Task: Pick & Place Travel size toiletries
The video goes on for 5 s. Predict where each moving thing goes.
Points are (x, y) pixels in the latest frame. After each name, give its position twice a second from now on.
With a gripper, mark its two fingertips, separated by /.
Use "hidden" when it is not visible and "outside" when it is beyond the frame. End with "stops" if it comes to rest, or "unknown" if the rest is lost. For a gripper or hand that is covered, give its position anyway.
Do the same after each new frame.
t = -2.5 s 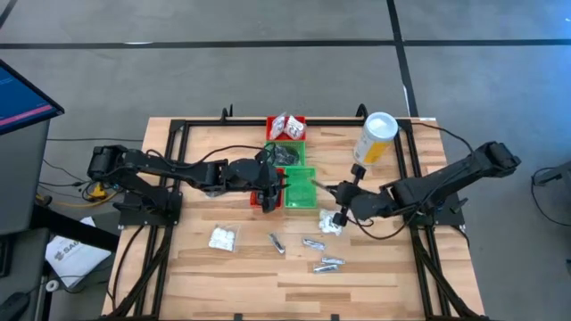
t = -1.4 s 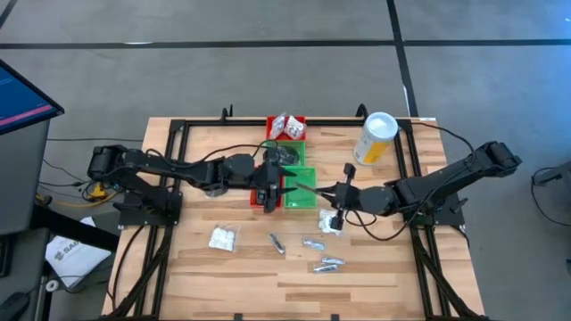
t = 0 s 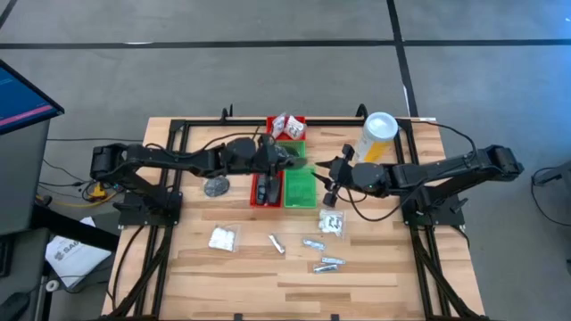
clear bag with dark item: (295, 162) (289, 158) (288, 157) stops
robot's left gripper: (293, 164)/(293, 165) (289, 148)/(289, 149) (290, 148)/(291, 149) (286, 142)/(287, 146) (279, 144)/(283, 155) (272, 168)/(274, 180) (275, 193)/(276, 205) (276, 206)/(275, 219) stops
robot's right gripper: (311, 172)/(315, 164) (311, 168)/(315, 160) (310, 170)/(314, 161) (305, 175)/(308, 166) (305, 175)/(308, 166) (305, 200)/(306, 192) (308, 234)/(309, 226) (307, 243)/(308, 236) (306, 245)/(308, 235) (304, 249)/(306, 240) (304, 247)/(304, 244)

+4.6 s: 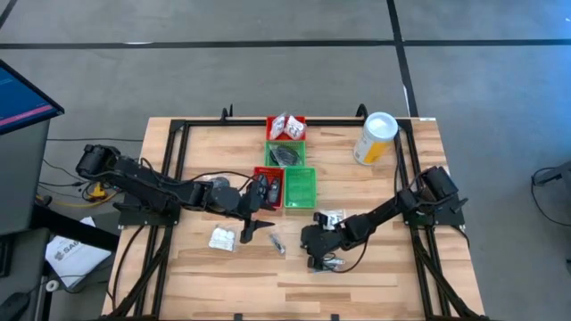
small silver tube: hidden hidden hidden (301, 206) (300, 193) hidden hidden hidden hidden (301, 200) (301, 200)
robot's left gripper: (276, 211)/(275, 224) (276, 210)/(275, 223) (275, 210)/(274, 223) (276, 210)/(275, 223) (276, 209)/(276, 223) (277, 209)/(276, 222) (277, 211)/(276, 224) (277, 229)/(274, 242) (278, 243)/(272, 255) (282, 242)/(278, 254) (280, 246)/(278, 251)
robot's right gripper: (304, 247)/(305, 240) (303, 247)/(304, 244) (295, 230)/(295, 227) (291, 203)/(292, 200) (290, 189)/(291, 186) (289, 186)/(290, 182) (288, 187)/(291, 180) (291, 188)/(294, 180) (296, 194)/(298, 186) stops

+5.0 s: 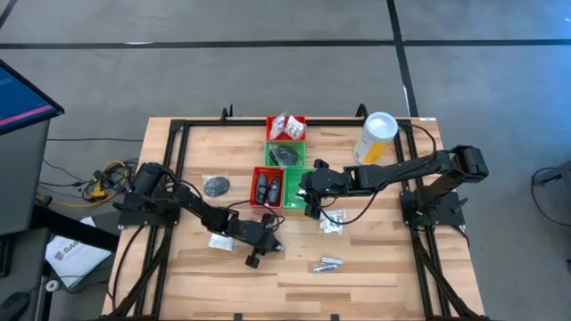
small silver tube: (277, 244) (280, 233) (282, 217) (284, 200) (287, 195) (287, 197) (287, 198) (286, 198) (283, 198) (293, 193) (302, 190)
robot's left gripper: (280, 246)/(278, 251) (282, 243)/(282, 245) (283, 214)/(284, 217) (284, 196)/(285, 199) (284, 194)/(285, 198) (285, 195)/(285, 198) (286, 196)/(286, 199) (286, 196)/(286, 200) (286, 194)/(287, 201) (286, 194)/(287, 203) (285, 198)/(286, 207)
robot's right gripper: (297, 194)/(298, 187) (297, 194)/(298, 187) (292, 199)/(293, 191) (289, 200)/(290, 192) (286, 200)/(286, 192) (285, 201)/(286, 193) (285, 200)/(286, 194) (286, 199)/(286, 196) (287, 199)/(287, 196) (297, 186)/(297, 184) (300, 180)/(301, 176)

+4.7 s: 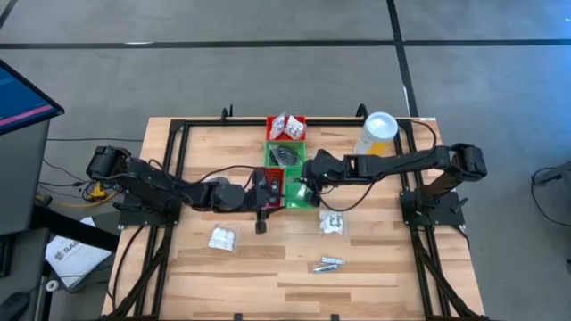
robot's right gripper: (300, 180)/(300, 178) (301, 182)/(304, 175) (303, 204)/(305, 192) (318, 246)/(318, 236) (325, 265)/(325, 256) (323, 264)/(324, 255) (324, 260)/(324, 258) (320, 261)/(320, 258) (312, 248)/(311, 245) (307, 223)/(307, 220) (301, 198)/(301, 196)

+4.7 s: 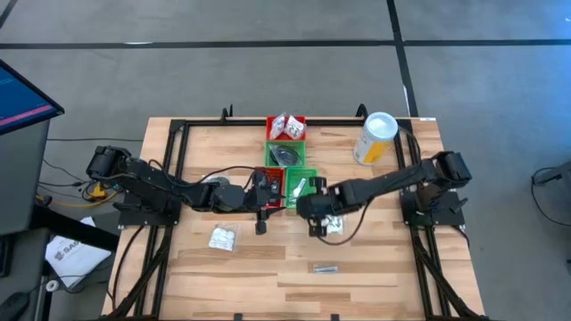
robot's left gripper: (285, 198)/(286, 207) (285, 198)/(286, 207) (285, 199)/(285, 207) (276, 201)/(277, 209) (239, 195)/(241, 202) (218, 196)/(220, 203) (209, 199)/(211, 206) (206, 193)/(209, 199) (204, 195)/(207, 201) (207, 195)/(207, 195) (214, 191)/(214, 191)
robot's right gripper: (305, 210)/(305, 207) (298, 192)/(298, 189) (294, 186)/(294, 182) (294, 189)/(295, 180) (293, 189)/(294, 179) (292, 189)/(293, 179) stops

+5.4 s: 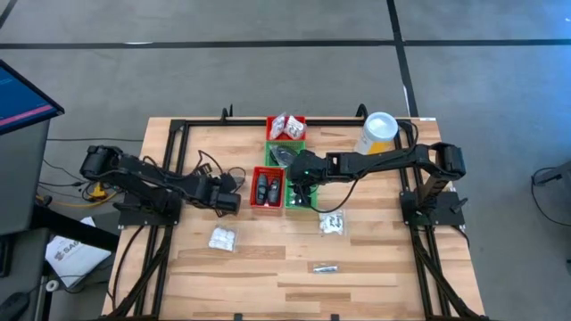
clear bag with dark item: (232, 183) (236, 178) (246, 173) (256, 171) (259, 171) (264, 168) (270, 165) (276, 161) (282, 156) stops
robot's left gripper: (219, 185)/(219, 185) (223, 177)/(223, 177) (231, 170)/(231, 170) (244, 168)/(244, 168) (245, 168)/(245, 168) (253, 169)/(253, 169) (253, 170)/(253, 170) (248, 162)/(249, 164) (252, 175)/(254, 177) (254, 183)/(255, 186) (254, 183)/(255, 186)
robot's right gripper: (288, 186)/(289, 177) (283, 184)/(284, 175) (272, 179)/(274, 169) (271, 178)/(273, 169) (273, 188)/(273, 179) (266, 181)/(268, 171) (268, 173)/(269, 171) (278, 160)/(278, 159) (289, 146)/(289, 145) (292, 145)/(292, 144) (292, 144)/(294, 142)

